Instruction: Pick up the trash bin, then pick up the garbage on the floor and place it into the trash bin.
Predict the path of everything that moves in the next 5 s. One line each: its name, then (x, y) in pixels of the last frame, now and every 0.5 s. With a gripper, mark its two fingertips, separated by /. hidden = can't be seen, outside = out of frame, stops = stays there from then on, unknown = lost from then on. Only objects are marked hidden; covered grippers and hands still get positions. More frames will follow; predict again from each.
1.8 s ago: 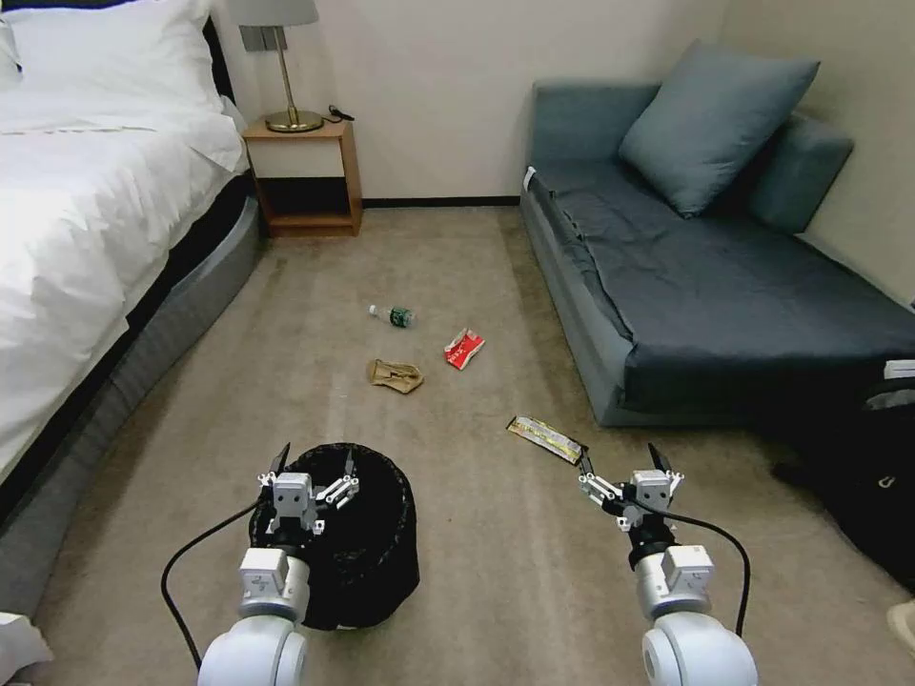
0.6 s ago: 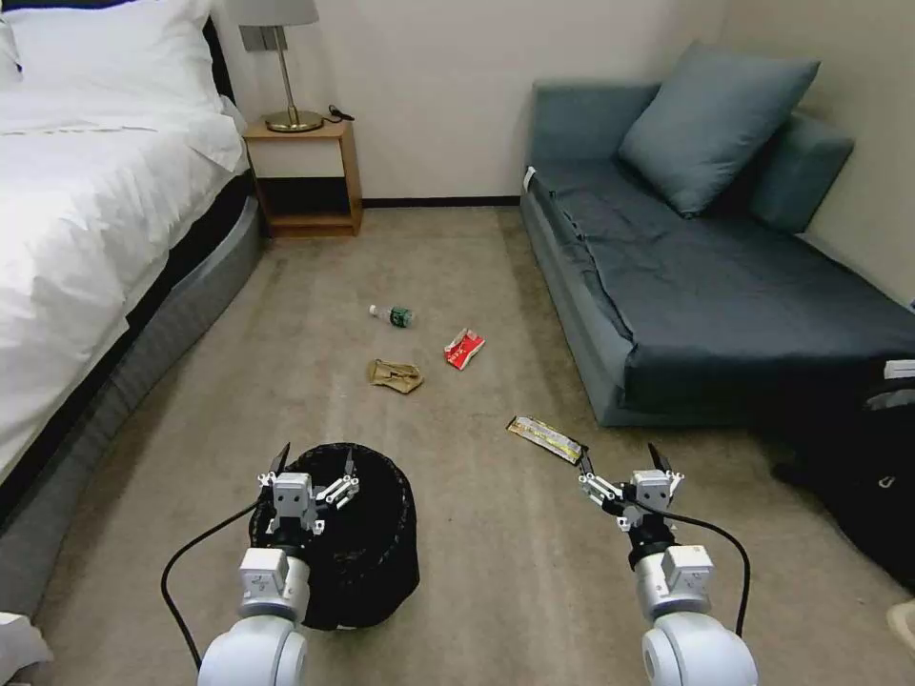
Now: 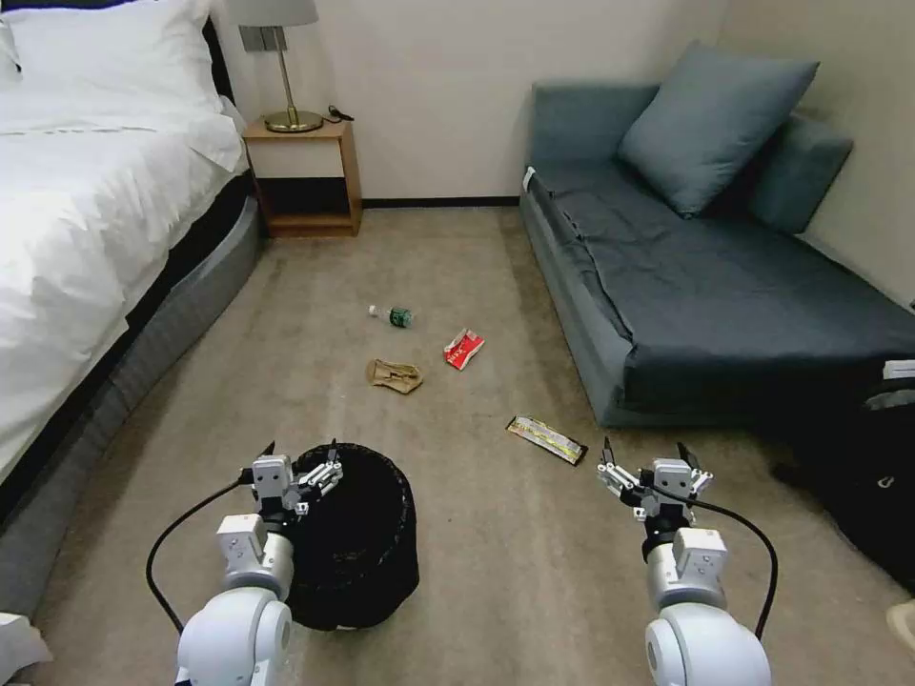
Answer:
black trash bin: (335, 536) (335, 536) (335, 536) (335, 536) (337, 536) (323, 527) (283, 503) (251, 484) (250, 486) stops
long yellow snack wrapper: (548, 440) (548, 440) (548, 440) (548, 440) (548, 441) (549, 441) (548, 441) (549, 445) (554, 471) (560, 497) (564, 518)
red and white packet: (465, 349) (465, 349) (465, 349) (465, 349) (465, 349) (466, 350) (465, 349) (465, 352) (465, 368) (466, 385) (467, 398)
crumpled brown paper bag: (396, 376) (396, 376) (396, 376) (396, 376) (397, 376) (397, 377) (397, 376) (396, 380) (393, 399) (391, 418) (390, 434)
small plastic bottle with green label: (393, 314) (393, 314) (393, 314) (394, 315) (395, 316) (395, 317) (394, 315) (393, 317) (391, 332) (390, 346) (388, 357)
robot's left gripper: (272, 452)/(335, 446) (242, 448)/(311, 445) (221, 498)/(289, 481) (237, 543)/(297, 523) (257, 542)/(292, 530) (277, 538)/(281, 537) (258, 524)/(261, 523) (172, 478)/(175, 478) stops
robot's right gripper: (677, 446)/(606, 441) (683, 451)/(609, 446) (668, 453)/(597, 451) (666, 454)/(596, 452) (667, 454)/(597, 452) (669, 454)/(599, 451) (675, 445)/(605, 438) (665, 435)/(596, 432) (654, 440)/(585, 439) (651, 443)/(584, 442) (644, 446)/(578, 446)

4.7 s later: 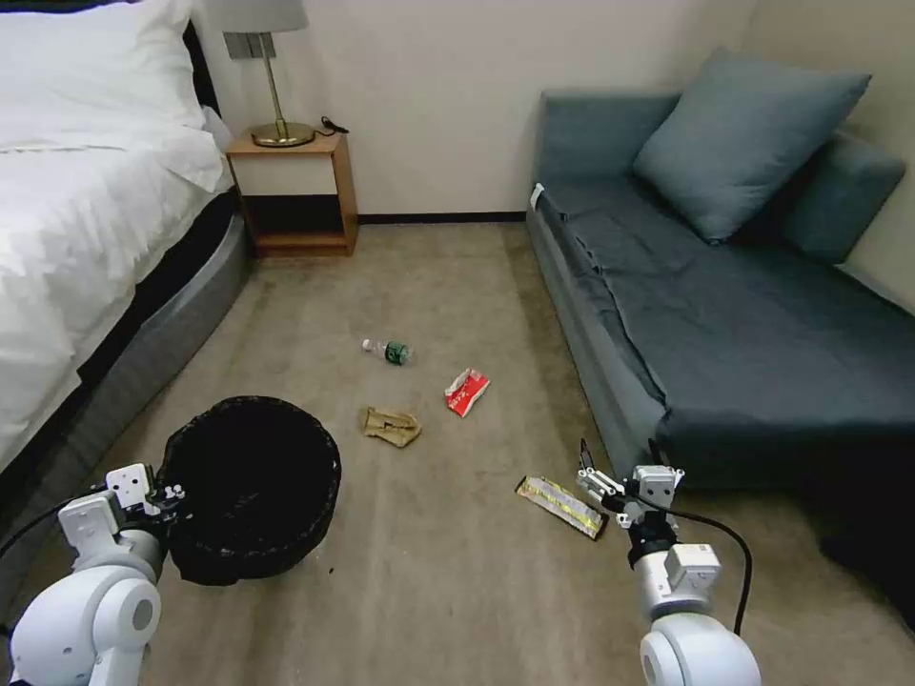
black trash bin: (249, 490) (248, 494) (247, 499) (244, 506) (243, 511) (242, 514) (243, 513) (243, 513) (243, 512) (247, 510) (251, 508)
long yellow snack wrapper: (562, 507) (565, 526) (568, 544) (570, 556) (570, 556) (570, 556) (570, 552) (569, 549) (580, 539) (573, 518) (566, 497)
red and white packet: (466, 392) (468, 403) (469, 414) (470, 422) stops
crumpled brown paper bag: (390, 426) (389, 439) (388, 452) (387, 460) stops
small plastic bottle with green label: (389, 352) (388, 360) (387, 369) stops
robot's left gripper: (172, 483)/(174, 483) (172, 484)/(174, 483) (172, 487)/(174, 486) (168, 502)/(171, 501) (168, 510)/(170, 510) (167, 512)/(169, 511) (168, 511)/(170, 510) (167, 511)/(169, 510) (168, 510)/(170, 509) (170, 511)/(172, 510) (174, 505)/(176, 505)
robot's right gripper: (650, 443)/(583, 442) (640, 443)/(574, 444) (605, 440)/(545, 450) (579, 496)/(550, 538) (590, 528)/(570, 574) (599, 529)/(579, 573) (599, 537)/(581, 577) (598, 544)/(585, 573) (599, 554)/(595, 561) (599, 555)/(598, 557) (587, 529)/(587, 529)

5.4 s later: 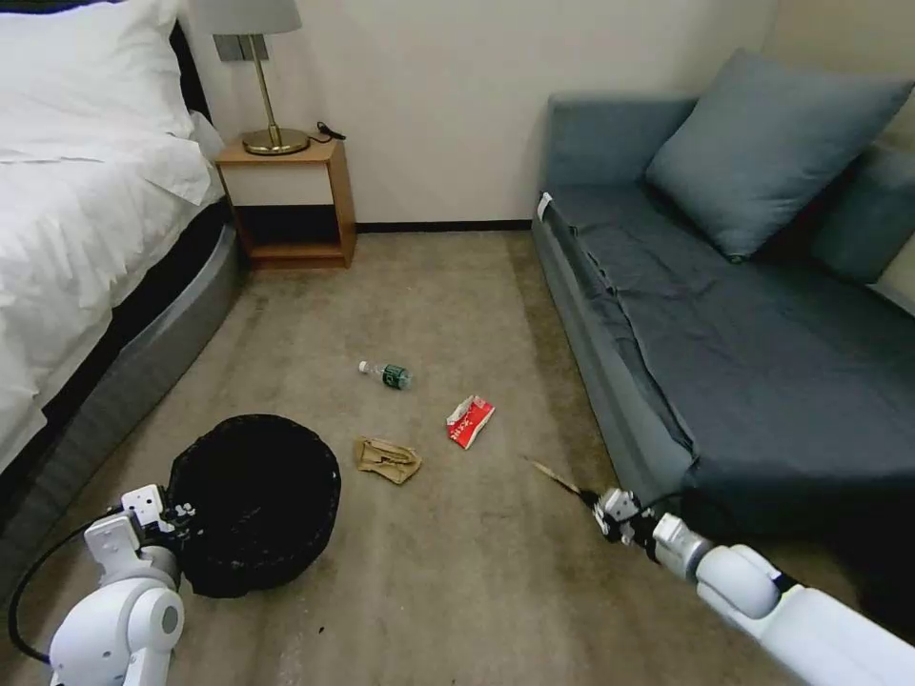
black trash bin: (254, 506) (270, 500) (276, 494) (276, 493) (254, 490) (227, 479) (240, 477) stops
long yellow snack wrapper: (560, 480) (389, 421) (224, 442) (260, 476) (246, 499) (222, 487) (236, 486) (237, 484) (235, 483) stops
red and white packet: (470, 422) (470, 422) (470, 422) (470, 422) (470, 422) (470, 422) (470, 422) (470, 423) (470, 441) (469, 472) (470, 508)
crumpled brown paper bag: (387, 460) (387, 460) (387, 460) (387, 460) hidden (387, 460) (387, 460) (386, 461) (383, 483) (377, 520) (371, 564)
small plastic bottle with green label: (386, 374) (386, 374) (386, 374) (386, 374) (387, 374) (386, 374) (386, 374) (386, 375) (383, 390) (379, 415) (373, 444)
robot's left gripper: (180, 503)/(182, 502) (200, 493)/(202, 492) (203, 492)/(205, 491) (202, 490)/(203, 489) (187, 489)/(189, 488) (151, 480)/(154, 479) (164, 481)/(166, 480) (164, 480)/(166, 478) (165, 477)/(167, 476) (160, 478)/(162, 477) (156, 479)/(159, 478)
robot's right gripper: (578, 494)/(578, 494) (449, 398)/(449, 398) (256, 464)/(255, 464) (275, 476)/(268, 482) (305, 415)/(266, 446) (507, 373)/(449, 402) (580, 396)/(511, 418) (612, 404)/(537, 409) (604, 407)/(530, 415) (598, 410)/(525, 419) (587, 408)/(517, 418)

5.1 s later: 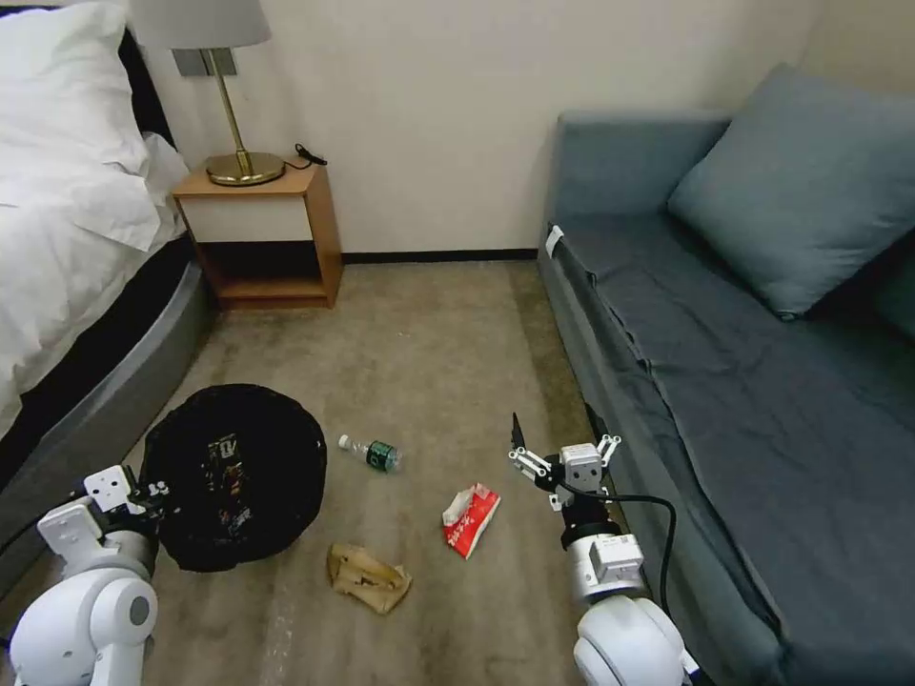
black trash bin: (234, 477) (233, 479) (229, 484) (222, 490) (216, 495) (213, 497) (214, 495) (222, 492) (231, 489) stops
long yellow snack wrapper: (229, 485) (227, 487) (222, 491) (215, 497) (209, 502) (206, 504) (208, 502) hidden hidden hidden (223, 500)
red and white packet: (470, 519) (470, 536) (471, 542) (472, 542) (474, 540) (476, 534) (472, 512) (389, 498) (293, 485) (240, 491) (251, 527)
crumpled brown paper bag: (369, 577) (366, 598) (365, 605) (365, 605) (365, 605) (365, 605) (365, 605) hidden hidden hidden (365, 605)
robot's left gripper: (156, 480)/(158, 479) (155, 481)/(157, 481) (155, 493)/(157, 492) (146, 496)/(148, 495) (134, 500)/(136, 499) (132, 502)/(134, 501) (134, 501)/(137, 499) (145, 495)/(147, 494) (156, 490)/(158, 489) stops
robot's right gripper: (585, 408)/(515, 418) (550, 424)/(487, 432) (483, 503)/(431, 496) (489, 529)/(440, 525) (476, 536)/(445, 536) (469, 540)/(465, 540) (469, 520)/(469, 520) (371, 394)/(371, 394) (250, 484)/(250, 484) (258, 498)/(244, 503) (319, 374)/(267, 388)

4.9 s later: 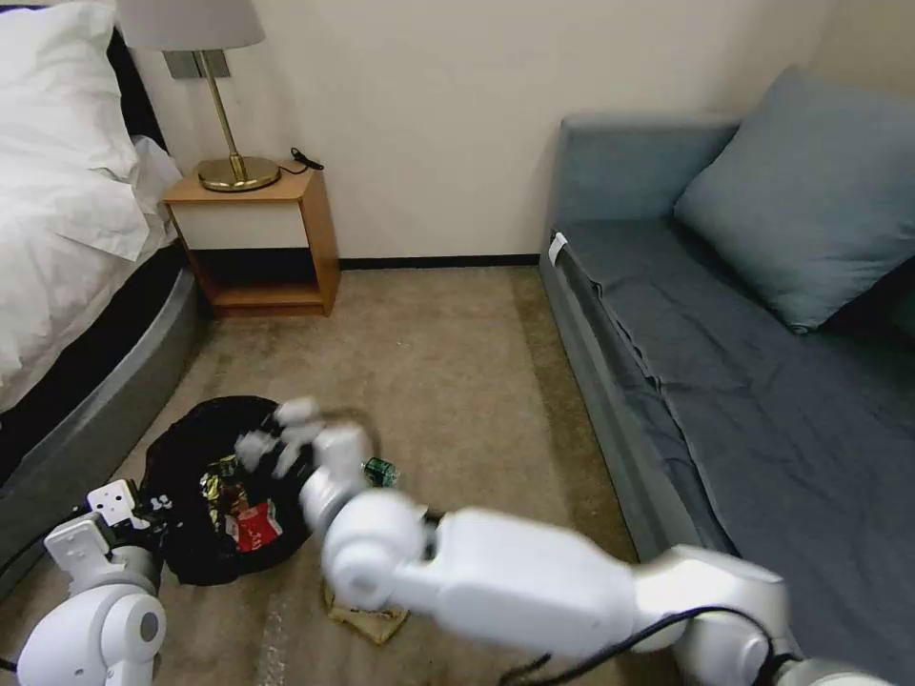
crumpled brown paper bag: (365, 605) (365, 605) (365, 605) (365, 605) (363, 601) (361, 591) (346, 535) (315, 414) (252, 422) (233, 483) (257, 490)
robot's left gripper: (157, 493)/(159, 492) (147, 493)/(149, 492) (136, 495)/(138, 494) (137, 502)/(139, 501) (137, 503)/(139, 502) (135, 502)/(137, 501) (137, 501)/(139, 500) (145, 496)/(147, 495) (150, 493)/(151, 493) (150, 490)/(152, 489) (154, 488)/(156, 487)
robot's right gripper: (284, 419)/(239, 429) (405, 438)/(363, 484) (403, 542)/(381, 602) (381, 583)/(362, 638) (391, 584)/(374, 632) (383, 592)/(377, 607) (398, 553)/(398, 553) (415, 386)/(415, 386) (250, 458)/(250, 458) (256, 477)/(251, 484) (260, 438)/(223, 478)

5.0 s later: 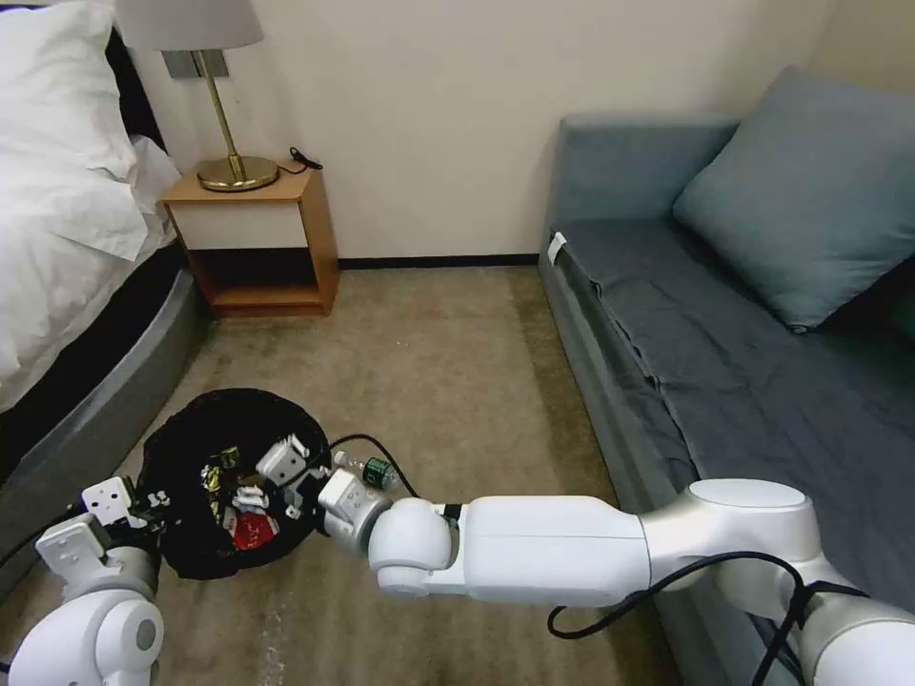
black trash bin: (234, 483) (227, 480) (234, 483) (231, 479) (231, 479) (233, 478) (223, 475) (213, 478) (213, 480) stops
long yellow snack wrapper: (224, 492) (219, 489) (226, 492) (222, 488) (223, 487) (224, 487) (214, 484) (205, 485) (205, 488) stops
red and white packet: (252, 525) (244, 520) (250, 523) (248, 519) (248, 519) (250, 518) (240, 515) (233, 518) (233, 521) stops
small plastic bottle with green label: (369, 470) (369, 470) (369, 470) (369, 471) (363, 505) (358, 534) stops
robot's left gripper: (154, 488)/(156, 487) (148, 486)/(149, 485) (157, 487)/(159, 487) (152, 484)/(154, 483) (154, 483)/(156, 482) (156, 484)/(158, 483) (143, 478)/(145, 477) (127, 485)/(129, 485) (131, 489)/(133, 488) stops
robot's right gripper: (260, 438)/(223, 478) (437, 319)/(375, 344) (636, 337)/(561, 339) (652, 385)/(573, 381) (641, 384)/(564, 382) (581, 380)/(511, 390) (428, 425)/(382, 460) (363, 496)/(332, 546) (388, 527)/(364, 575) (386, 537)/(365, 584) (379, 542)/(361, 579)

